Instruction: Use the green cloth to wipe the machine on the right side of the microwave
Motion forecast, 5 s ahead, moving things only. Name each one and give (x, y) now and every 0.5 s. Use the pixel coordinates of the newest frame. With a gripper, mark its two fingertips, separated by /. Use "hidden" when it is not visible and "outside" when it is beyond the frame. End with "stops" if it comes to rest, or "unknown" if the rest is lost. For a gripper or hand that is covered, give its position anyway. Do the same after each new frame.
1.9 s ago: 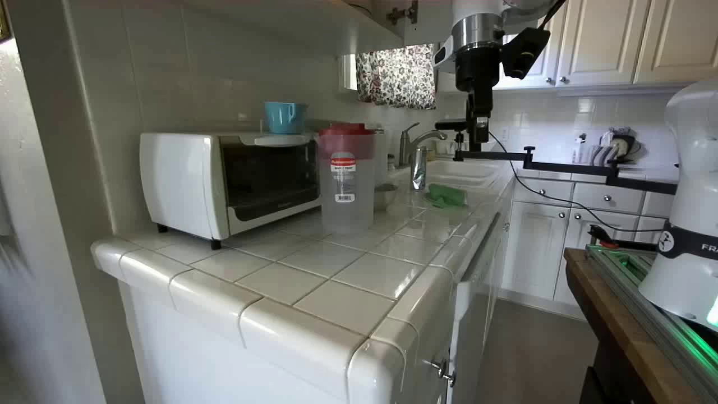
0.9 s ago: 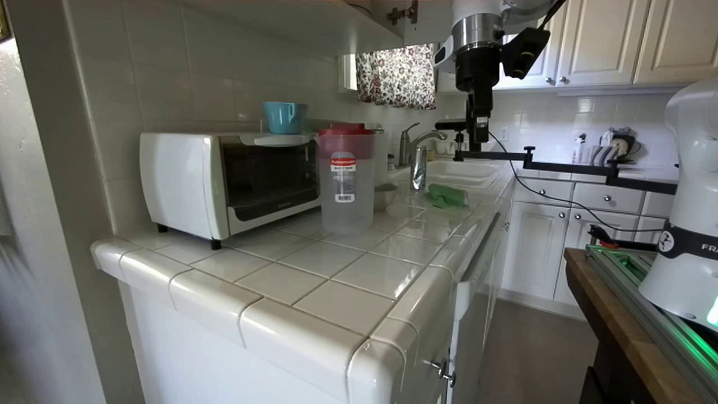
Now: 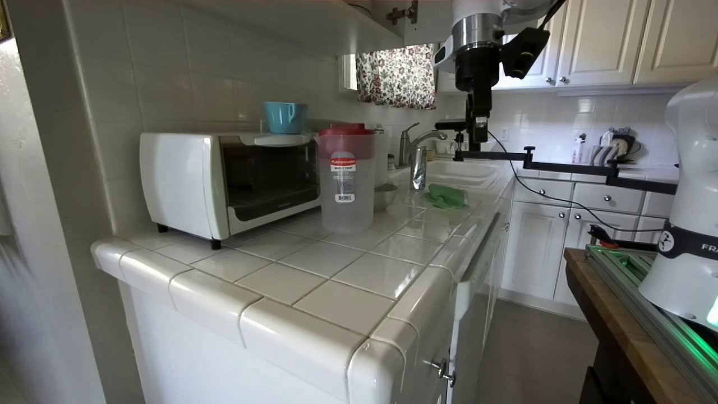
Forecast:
green cloth: (447, 196) (447, 196) (447, 196) (447, 196) (447, 196) (447, 196) (443, 197) (439, 196) (435, 194) (427, 169) (418, 143)
gripper: (474, 152)/(480, 144) (457, 144)/(450, 137) (462, 155)/(447, 154) (467, 162)/(448, 164) (464, 177)/(442, 178) (467, 193)/(444, 195) (447, 196)/(434, 196) (440, 196)/(439, 196) (439, 189)/(437, 189) (436, 152)/(435, 152) (423, 120)/(422, 120)

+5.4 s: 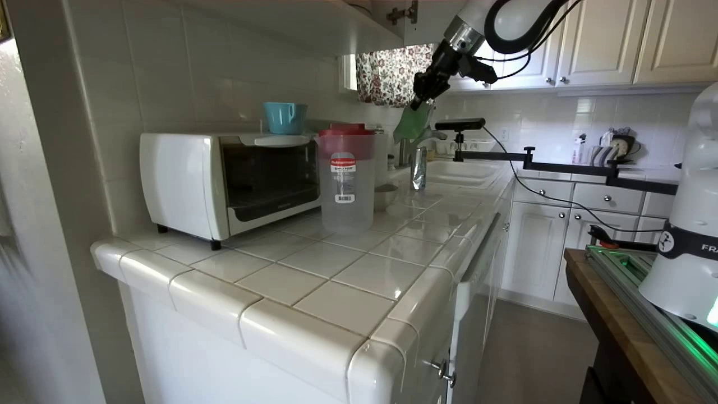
green cloth: (412, 122) (409, 120) (406, 116) (398, 101) (376, 105) (372, 116) (368, 127) (364, 137) (362, 137) (349, 131) (349, 132)
gripper: (414, 108)/(413, 108) (408, 104)/(408, 104) (408, 100)/(407, 100) (402, 86)/(401, 86) (378, 90)/(377, 90) (364, 104)/(363, 104) (346, 122)/(344, 122) (365, 124)/(364, 124) (367, 128)/(366, 128) (339, 121)/(338, 121) (325, 125)/(324, 124)

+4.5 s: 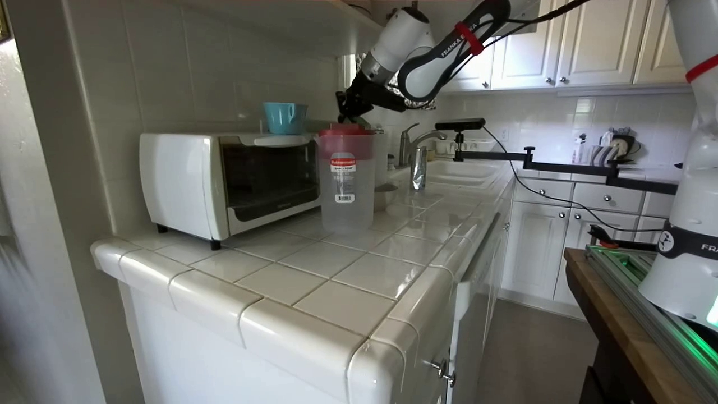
gripper: (341, 121)/(339, 121) (325, 125)/(323, 125) (345, 121)/(344, 121) (359, 121)/(358, 121) (359, 121)/(357, 121) (336, 123)/(335, 123) (344, 120)/(343, 120) (365, 118)/(364, 118) (357, 120)/(356, 120) (337, 125)/(336, 125) (355, 119)/(354, 118)

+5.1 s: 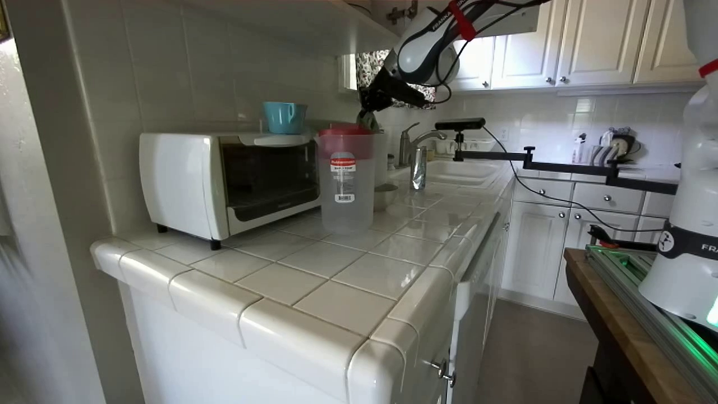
green cloth: (360, 128) (367, 134) (387, 141) (404, 155) (405, 168) (405, 178) (405, 184) stops
gripper: (362, 116)/(361, 116) (370, 123)/(369, 123) (387, 128)/(386, 128) (407, 143)/(406, 143) (407, 157)/(406, 157) (404, 168)/(403, 168) (405, 178)/(404, 178) (407, 176)/(396, 176) (406, 145)/(382, 143) (438, 121)/(411, 120) (478, 112)/(456, 113)

